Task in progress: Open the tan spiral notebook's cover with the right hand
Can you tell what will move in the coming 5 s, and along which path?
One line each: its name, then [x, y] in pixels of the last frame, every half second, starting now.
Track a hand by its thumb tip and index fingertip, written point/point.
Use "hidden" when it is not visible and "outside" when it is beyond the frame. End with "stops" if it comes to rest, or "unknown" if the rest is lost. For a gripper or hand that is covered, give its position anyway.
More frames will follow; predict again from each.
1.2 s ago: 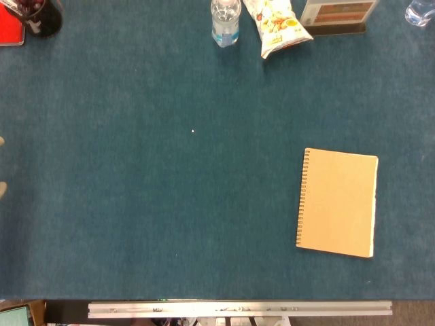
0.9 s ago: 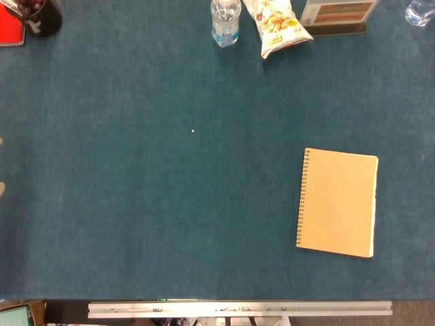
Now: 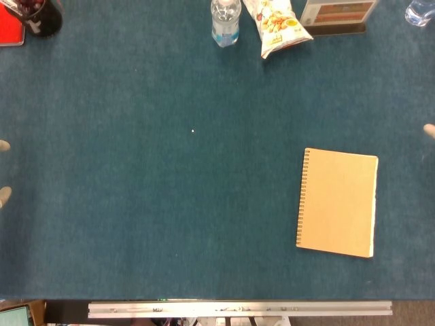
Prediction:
tan spiral notebook: [337, 202] [337, 202] [337, 202] [337, 202] [337, 202] [337, 202] [337, 202] [334, 201] [329, 199] [318, 195] [314, 194]
right robot hand: [434, 165]/[426, 128] [427, 178]/[404, 142] [416, 192]/[386, 151] [405, 204]/[371, 161] [393, 211]/[358, 169] [382, 211]/[347, 171] [376, 210]/[342, 171] [372, 208]/[337, 171] [366, 205]/[332, 169] [355, 198]/[323, 165] [351, 198]/[319, 169]

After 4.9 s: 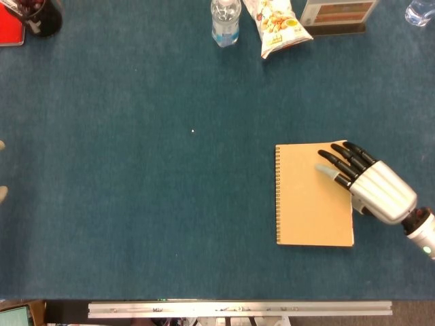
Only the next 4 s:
tan spiral notebook: [314, 194] [314, 194] [320, 195] [346, 197] [370, 202] [367, 202] [356, 200] [338, 196] [338, 196]
right robot hand: [351, 198]/[317, 167] [351, 198]/[324, 179] [356, 196]/[340, 182] [377, 198]/[362, 184] [387, 200]/[374, 188] [368, 192]/[351, 176] [349, 181]/[325, 159] [349, 172]/[322, 142] [400, 168]/[378, 130]

